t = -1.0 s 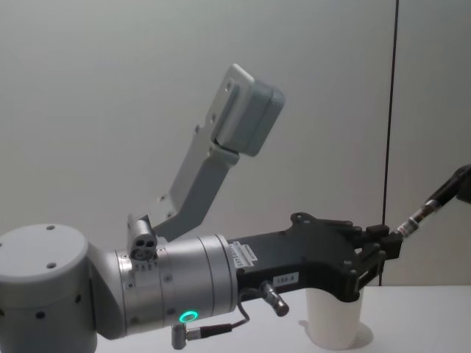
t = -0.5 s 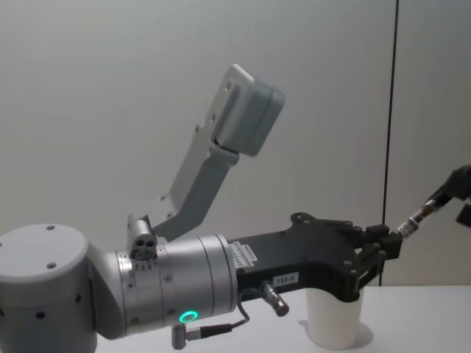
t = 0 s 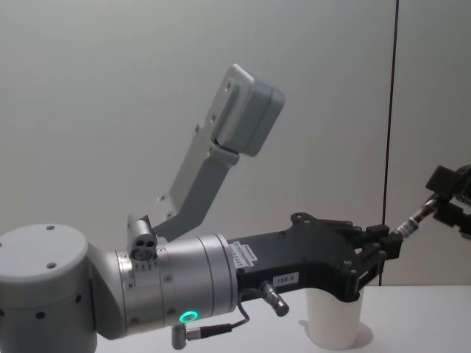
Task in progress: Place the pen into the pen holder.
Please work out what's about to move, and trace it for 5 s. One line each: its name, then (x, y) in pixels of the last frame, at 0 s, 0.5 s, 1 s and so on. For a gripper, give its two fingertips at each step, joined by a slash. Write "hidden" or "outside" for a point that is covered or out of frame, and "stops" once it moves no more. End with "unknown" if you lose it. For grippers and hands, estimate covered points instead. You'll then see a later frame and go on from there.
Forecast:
black retractable pen: (414, 221) (414, 221) (414, 221) (414, 221) (414, 221) (415, 219) (420, 226) (433, 233) (446, 228) (455, 216) (451, 200)
left gripper: (383, 232)/(396, 241) (383, 232)/(396, 241) (383, 232)/(396, 241) (383, 232)/(396, 241) (383, 232)/(396, 241) (385, 230)/(397, 239) (379, 227)/(407, 246) (369, 221)/(419, 259) (364, 218)/(425, 265) stops
right gripper: (435, 178)/(441, 210) (433, 175)/(440, 209) (441, 169)/(443, 206) (445, 167)/(445, 203) (447, 173)/(448, 195) (452, 175)/(452, 185) (456, 169)/(456, 178) (458, 165)/(458, 175) (461, 159)/(461, 168) (466, 148)/(467, 157) (459, 135)/(461, 143)

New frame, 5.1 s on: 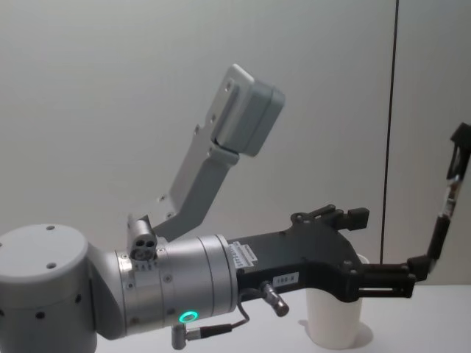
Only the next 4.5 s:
black retractable pen: (450, 197) (427, 179) (400, 165) (374, 164) (363, 164) (361, 167) (361, 175) (361, 183) (353, 236) (343, 283)
right gripper: (457, 132)/(459, 140) (429, 120)/(432, 126) (400, 113)/(404, 118) (372, 115)/(376, 119) (359, 115)/(363, 120) (356, 118)/(360, 122) (356, 127)/(359, 131) (355, 137)/(359, 141) (349, 145)/(359, 148) (341, 149)/(365, 152)

